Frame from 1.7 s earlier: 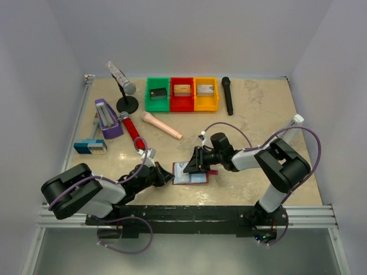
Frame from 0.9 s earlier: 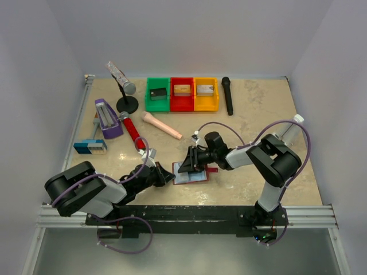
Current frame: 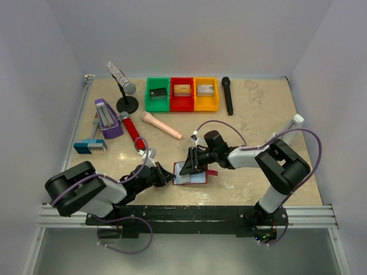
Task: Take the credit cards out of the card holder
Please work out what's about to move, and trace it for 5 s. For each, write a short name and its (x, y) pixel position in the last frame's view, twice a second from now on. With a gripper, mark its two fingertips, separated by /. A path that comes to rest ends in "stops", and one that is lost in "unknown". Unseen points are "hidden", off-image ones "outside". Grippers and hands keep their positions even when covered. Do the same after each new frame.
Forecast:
red card holder: (190, 174) (191, 173) (191, 173) (192, 172) (191, 171) (191, 170) (194, 170) (198, 169) (194, 173) (189, 175) (188, 176)
silver credit card: (184, 173) (185, 173) (187, 172) (188, 171) (189, 169) (191, 169) (195, 168) (199, 167) (196, 170) (191, 173) (190, 174)
robot's right gripper: (180, 174)/(182, 175) (182, 175)/(184, 175) (184, 173)/(186, 174) (185, 172)/(187, 172) (187, 171)/(189, 171) (190, 170)/(190, 170) (194, 169)/(194, 169) (199, 168)/(199, 168) (196, 172)/(196, 172) (190, 175)/(190, 175) (189, 176)/(189, 176)

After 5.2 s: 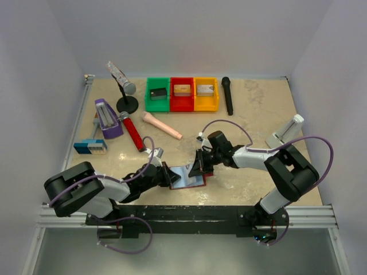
silver credit card: (190, 174) (196, 168) (197, 158) (189, 156) (182, 156) (182, 157) (184, 169) (191, 180) (191, 182) (191, 183) (192, 178)
robot's left gripper: (180, 176)/(180, 176) (176, 175)/(176, 175) (171, 166)/(176, 167) (175, 164)/(178, 166) (177, 163)/(178, 165) (177, 164)/(177, 164) (177, 174)/(177, 174) (182, 184)/(182, 184) stops
robot's right gripper: (189, 176)/(189, 176) (195, 171)/(195, 171) (196, 161)/(196, 161) (185, 158)/(185, 158) (181, 159)/(181, 159) (179, 161)/(180, 160) (191, 169)/(192, 162) (200, 179)/(202, 173) (200, 178)/(203, 172) (199, 178)/(201, 174) (199, 176)/(199, 176)

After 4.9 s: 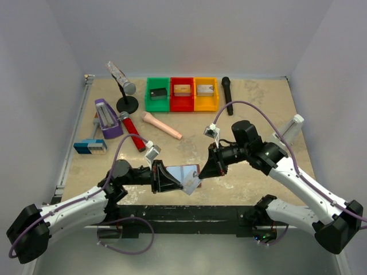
silver credit card: (191, 183) (196, 156) (199, 134) (197, 130) (196, 130) (194, 133) stops
robot's left gripper: (183, 186)/(183, 186) (167, 164)/(171, 168) (154, 164)/(160, 164) (153, 164)/(158, 164) (153, 166)/(159, 166) (153, 166)/(159, 166) (159, 174)/(165, 173) (163, 175)/(169, 174) (159, 178)/(166, 176) (165, 177)/(171, 175) (167, 177)/(173, 176)
robot's right gripper: (199, 177)/(199, 177) (205, 155)/(205, 155) (204, 132)/(204, 132) (202, 127)/(202, 127) (201, 129)/(202, 131) (203, 128)/(208, 131) (191, 165)/(197, 164) (198, 172)/(206, 171) (205, 175)/(213, 174) (207, 173)/(207, 173) (207, 173)/(207, 173)

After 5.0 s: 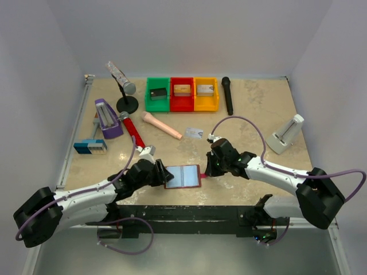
robot's left gripper: (167, 177)/(173, 176) (167, 178)/(174, 177) (171, 178)/(176, 177) (174, 176)/(175, 175) (177, 174)/(179, 174) (185, 173)/(189, 173) (181, 172)/(185, 172) (179, 173)/(184, 173) (167, 175)/(173, 174) (174, 167)/(175, 167) (175, 173)/(175, 173)
robot's right gripper: (207, 173)/(207, 173) (206, 174)/(206, 174) (205, 174)/(205, 174) (206, 175)/(206, 175) (206, 175)/(206, 175) (206, 175)/(206, 175) (206, 175)/(206, 175) (206, 175)/(206, 175) (209, 175)/(213, 174) (193, 168)/(194, 168) (193, 180)/(194, 180)

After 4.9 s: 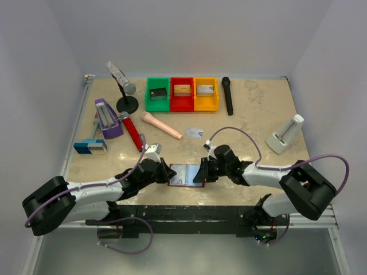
robot's right gripper: (193, 181)/(194, 181) (195, 180)/(196, 180) (189, 172)/(193, 171) (185, 174)/(190, 175) (183, 174)/(187, 175) (182, 174)/(186, 175) (181, 173)/(184, 174) (180, 173)/(183, 174) (180, 173)/(183, 174) stops

